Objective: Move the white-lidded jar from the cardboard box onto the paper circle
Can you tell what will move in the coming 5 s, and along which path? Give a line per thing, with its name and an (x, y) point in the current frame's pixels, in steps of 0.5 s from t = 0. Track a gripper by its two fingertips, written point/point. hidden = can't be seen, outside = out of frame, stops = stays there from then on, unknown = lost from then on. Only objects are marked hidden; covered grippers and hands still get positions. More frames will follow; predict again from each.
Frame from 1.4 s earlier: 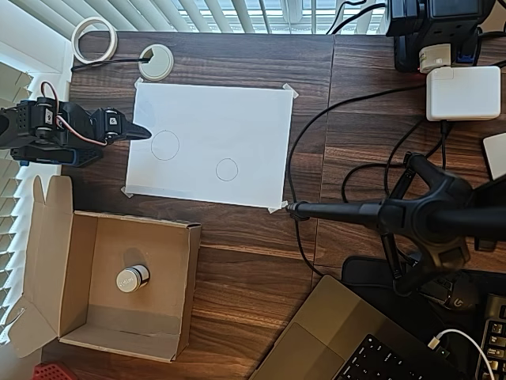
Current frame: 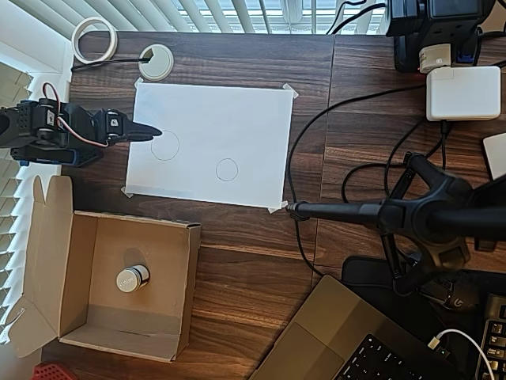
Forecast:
white-lidded jar: (133, 279) (133, 279) (133, 279) (133, 279) (133, 279) (133, 279) (133, 280) (132, 281) (130, 294) (149, 261) (182, 177)
gripper: (154, 138)/(160, 135) (154, 141)/(159, 126) (138, 184)/(148, 163) (129, 299)/(152, 285) (126, 316)/(154, 299) (133, 305)/(162, 283) (132, 294)/(158, 273) (133, 295)/(149, 282) (128, 310)/(146, 297) (147, 286)/(168, 262) (198, 179)/(204, 155)

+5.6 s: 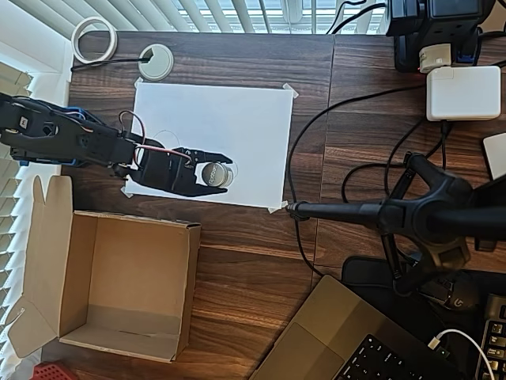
white-lidded jar: (217, 175) (220, 171) (222, 168) stops
gripper: (229, 189)/(233, 168) (234, 182)/(237, 162) (233, 182)/(236, 162) (235, 180)/(238, 160) (237, 181)/(239, 160) (237, 177)/(242, 151) (200, 152)/(203, 131) (166, 139)/(168, 136) (153, 140)/(153, 140) stops

